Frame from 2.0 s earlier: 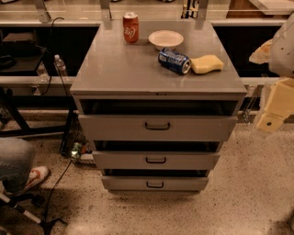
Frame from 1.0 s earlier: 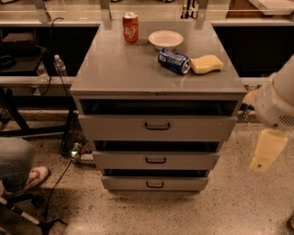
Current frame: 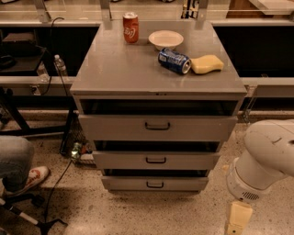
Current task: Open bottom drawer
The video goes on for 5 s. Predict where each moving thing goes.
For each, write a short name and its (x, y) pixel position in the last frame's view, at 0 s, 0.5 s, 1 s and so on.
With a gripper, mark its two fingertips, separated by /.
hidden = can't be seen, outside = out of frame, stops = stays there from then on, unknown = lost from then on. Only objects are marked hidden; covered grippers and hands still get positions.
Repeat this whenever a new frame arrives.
robot gripper: (223, 168)/(231, 233) (211, 175)/(219, 233) (200, 182)/(208, 233) (196, 185)/(203, 233) (193, 189)/(199, 233) (189, 189)/(194, 232) (186, 185)/(188, 225) (185, 183)/(188, 224) (183, 181)/(186, 221) (179, 178)/(182, 216) (175, 174)/(178, 212)

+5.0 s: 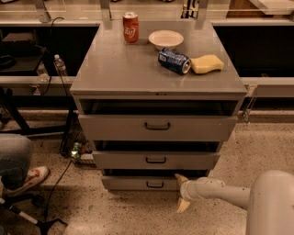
robot gripper: (175, 174)/(178, 212) (173, 171)/(175, 208) (170, 168)/(171, 202) (168, 168)/(169, 201) (167, 171)/(167, 194) (167, 176)/(166, 192) (167, 179)/(167, 192) (167, 178)/(167, 192) (167, 176)/(167, 195) (168, 173)/(168, 200) (169, 169)/(170, 205)

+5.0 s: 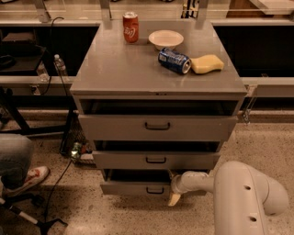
gray drawer with black handle: (154, 183) (154, 183) (154, 183) (154, 183) (154, 184) (154, 185) (154, 185) (154, 186) (154, 188) (154, 189) (154, 192)
robot gripper: (169, 169)/(170, 205) (171, 172)/(171, 207) (174, 175)/(173, 208) (176, 178)/(174, 206) (176, 181)/(174, 197) (176, 183)/(174, 197) (176, 183)/(175, 196) (177, 186)/(175, 198) (178, 190)/(177, 202) (179, 192)/(178, 203) (182, 199)/(180, 209)

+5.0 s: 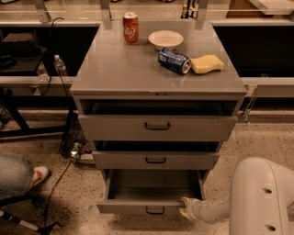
robot gripper: (182, 199)/(180, 209) (182, 199)/(179, 209) (181, 199)/(179, 209) (181, 197)/(178, 214) (182, 193)/(178, 228) (181, 190)/(178, 231) (178, 193)/(178, 233) (175, 195)/(175, 233) (174, 199)/(173, 226) (175, 207)/(175, 221) (177, 211)/(176, 221)

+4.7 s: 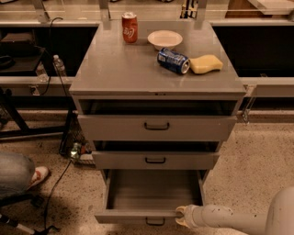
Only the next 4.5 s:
robot gripper: (176, 210)/(175, 220) (178, 211)/(177, 221) (179, 213)/(178, 223) (181, 213)/(180, 224) (182, 214)/(181, 224) (182, 214)/(181, 227) (184, 213)/(181, 233) (189, 204)/(189, 233) (196, 196)/(196, 233) (215, 184)/(206, 225)

